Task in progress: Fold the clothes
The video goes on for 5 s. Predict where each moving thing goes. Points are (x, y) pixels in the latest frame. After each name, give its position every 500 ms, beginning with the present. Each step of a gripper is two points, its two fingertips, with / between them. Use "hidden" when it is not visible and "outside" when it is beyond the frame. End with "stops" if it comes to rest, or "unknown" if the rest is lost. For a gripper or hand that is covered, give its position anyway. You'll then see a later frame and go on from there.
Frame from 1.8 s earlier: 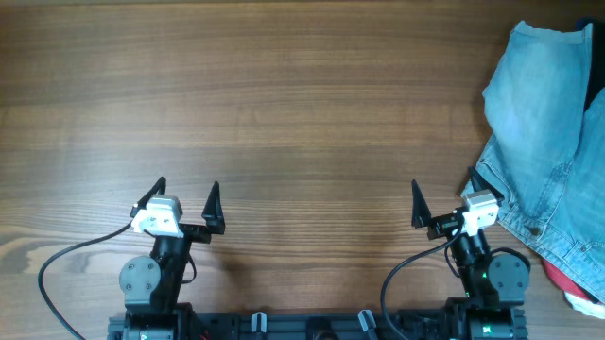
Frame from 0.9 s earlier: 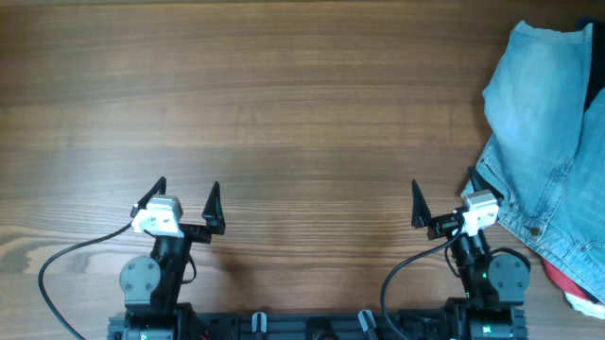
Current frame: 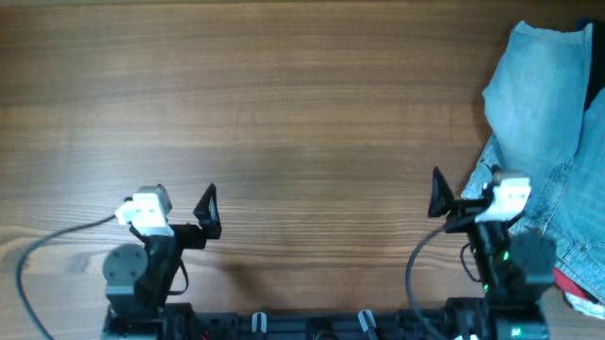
light blue denim shorts: (565, 159) (565, 159) (565, 159) (552, 155) (401, 153) (383, 153) (366, 153) (316, 133) (277, 116) stops
robot's left gripper: (163, 185)/(211, 186) (172, 187)/(218, 178) (174, 189)/(219, 179) (175, 188)/(218, 179) (174, 189)/(220, 179) (195, 159)/(236, 151) (224, 151)/(251, 141) (204, 92)/(205, 92) (173, 187)/(208, 160) (193, 214)/(208, 187) (195, 195)/(195, 195)
robot's right gripper: (438, 169)/(492, 166) (439, 150)/(487, 157) (468, 176)/(479, 180) (443, 164)/(444, 164) (275, 137)/(289, 131) (386, 135)/(432, 140) (404, 147)/(452, 156) (404, 150)/(452, 159) (404, 153)/(452, 162) (405, 155)/(453, 163) (405, 156)/(453, 168)

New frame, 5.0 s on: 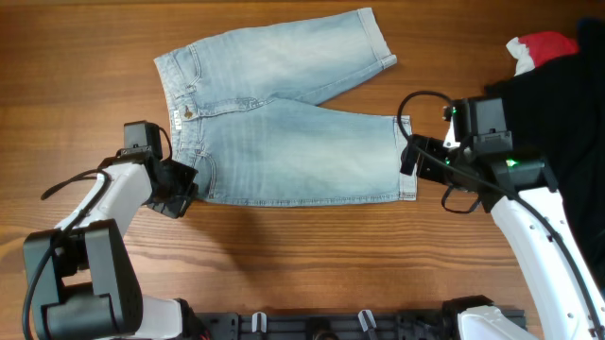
light blue denim shorts: (277, 117) (276, 119) (274, 120) (274, 121) (273, 121) (276, 146) (275, 155) (270, 142) (269, 141) (268, 141) (276, 145)
robot's left gripper: (195, 195)/(195, 195) (194, 200)/(194, 200) (193, 202)/(193, 201) (192, 204)/(192, 203) (192, 204)/(192, 203) (183, 221)/(183, 221) (177, 217)/(177, 217) (176, 155)/(176, 155) (145, 160)/(151, 146) (189, 184)/(198, 172) (197, 185)/(207, 174)
robot's right gripper: (405, 156)/(453, 168) (393, 171)/(409, 209) (395, 188)/(398, 195) (383, 200)/(390, 213) (386, 203)/(387, 204) (406, 190)/(407, 190) (418, 106)/(418, 106) (365, 64)/(366, 64) (362, 62)/(396, 66) (365, 97)/(394, 100) (384, 120)/(386, 121)

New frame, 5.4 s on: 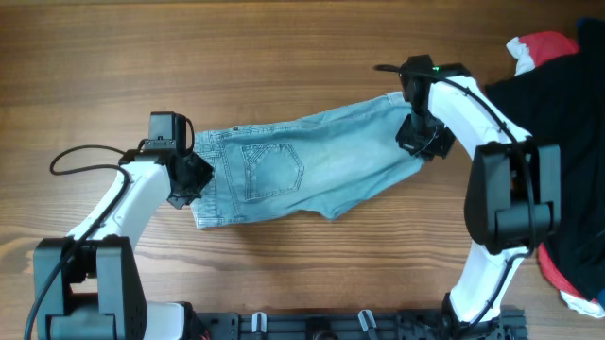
light blue denim shorts: (307, 162) (311, 157) (312, 164) (311, 174) (306, 189) (300, 204) (312, 197) (326, 180) (330, 171) (329, 173) (317, 176)
robot's left gripper: (195, 189)/(204, 179) (190, 154)/(213, 135) (217, 157)/(217, 156) (208, 186)/(208, 186) (206, 231)/(206, 230) (208, 259)/(208, 259) (209, 250)/(209, 250) (210, 177)/(212, 176) (178, 181)/(212, 154) (211, 200)/(232, 185) (205, 187)/(206, 187)
robot's right gripper: (424, 157)/(426, 158) (412, 114)/(456, 127) (408, 116)/(451, 129) (385, 87)/(422, 94) (349, 83)/(377, 87) (320, 88)/(344, 80) (344, 88)/(346, 88) (420, 105)/(421, 106) (431, 91)/(472, 106) (415, 118)/(457, 131) (379, 149)/(399, 149)

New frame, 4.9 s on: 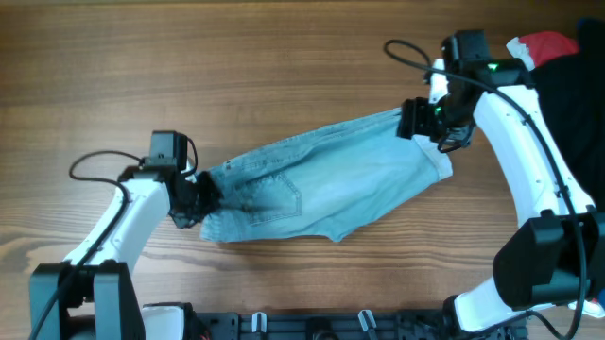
light blue denim shorts: (327, 182) (290, 158) (269, 154) (279, 159) (298, 164) (303, 171) (303, 171) (298, 185) (291, 196) (290, 198) (292, 202)
robot's left gripper: (218, 205)/(219, 204) (189, 133)/(190, 132) (190, 125)/(191, 124) (207, 121)/(208, 120) (290, 127)/(291, 126) (280, 133)/(302, 125) (244, 188)/(269, 180) (245, 226)/(265, 220) (232, 164)/(265, 155) (223, 181)/(246, 173) (222, 208)/(247, 197)
robot's right gripper: (401, 132)/(437, 138) (302, 186)/(302, 186) (231, 191)/(231, 191) (363, 160)/(364, 160) (368, 167)/(369, 167) (381, 171)/(382, 171) (348, 185)/(356, 184) (379, 199)/(386, 200) (387, 186)/(394, 187) (345, 230)/(352, 229) (346, 178)/(359, 177)

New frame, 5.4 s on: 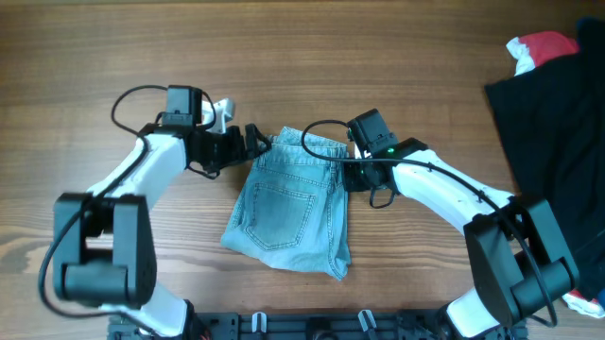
light blue denim shorts: (293, 205) (287, 205) (148, 151) (136, 153) (91, 147) (63, 147) stops
robot's left gripper: (240, 157)/(272, 146) (277, 169)/(279, 169) (87, 128)/(115, 104) (206, 115)/(241, 102) (173, 182)/(208, 161) (157, 156)/(196, 134) (180, 171)/(230, 160) (138, 225)/(193, 221) (139, 239)/(194, 233) stops
robot's right gripper: (347, 180)/(361, 178) (349, 180)/(363, 179) (350, 183)/(365, 181) (350, 183)/(365, 181) (350, 184)/(366, 182) (343, 175)/(372, 177) (418, 156)/(469, 162) (459, 194)/(513, 202) (456, 199)/(509, 202) (413, 178)/(465, 161) (402, 186)/(453, 169)

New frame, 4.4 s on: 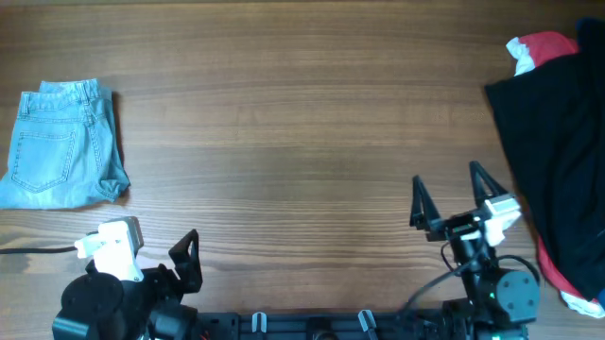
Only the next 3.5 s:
robot's left gripper: (140, 239)/(195, 233) (140, 239)/(195, 233) (140, 239)/(195, 233) (120, 232)/(170, 214) (144, 173)/(199, 176) (156, 179)/(207, 182) stops
robot's right gripper: (419, 177)/(470, 162) (402, 186)/(453, 169) stops

